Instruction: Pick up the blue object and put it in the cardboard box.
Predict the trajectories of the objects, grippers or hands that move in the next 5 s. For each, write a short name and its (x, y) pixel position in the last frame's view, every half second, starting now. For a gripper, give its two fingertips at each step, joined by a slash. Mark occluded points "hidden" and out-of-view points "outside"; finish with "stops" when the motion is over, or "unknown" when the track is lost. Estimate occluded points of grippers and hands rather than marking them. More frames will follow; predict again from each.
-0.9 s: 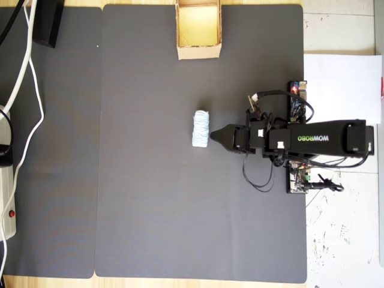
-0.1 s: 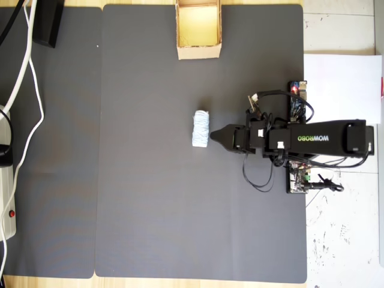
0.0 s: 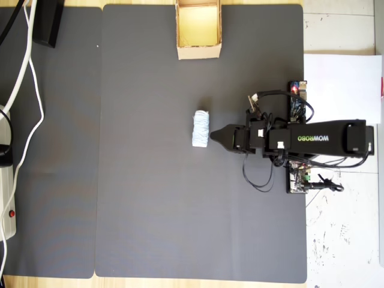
light blue spool of twine: (200, 128) (200, 128) (200, 128) (200, 128) (200, 128) (200, 128) (200, 128) (200, 128) (194, 124) (202, 115) (202, 78)
black robot gripper: (211, 136)/(214, 136) (211, 136)/(214, 136) (211, 136)/(214, 136) (211, 136)/(214, 136) (208, 132)/(215, 134) (207, 126)/(220, 130) (199, 123)/(223, 129) (190, 130)/(212, 132) (187, 126)/(202, 128) (195, 115)/(208, 118) (197, 72)/(208, 81)

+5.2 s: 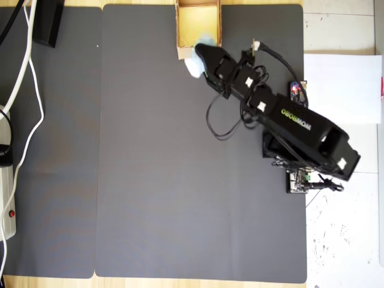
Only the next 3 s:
light blue spool of twine: (200, 56) (197, 24) (199, 31) (201, 36) stops
black robot gripper: (196, 46)/(206, 59) (196, 6)/(203, 27) (196, 15)/(206, 40) (197, 61)/(210, 78) (201, 121)/(216, 125) (209, 137)/(213, 137) (210, 138)/(213, 138)

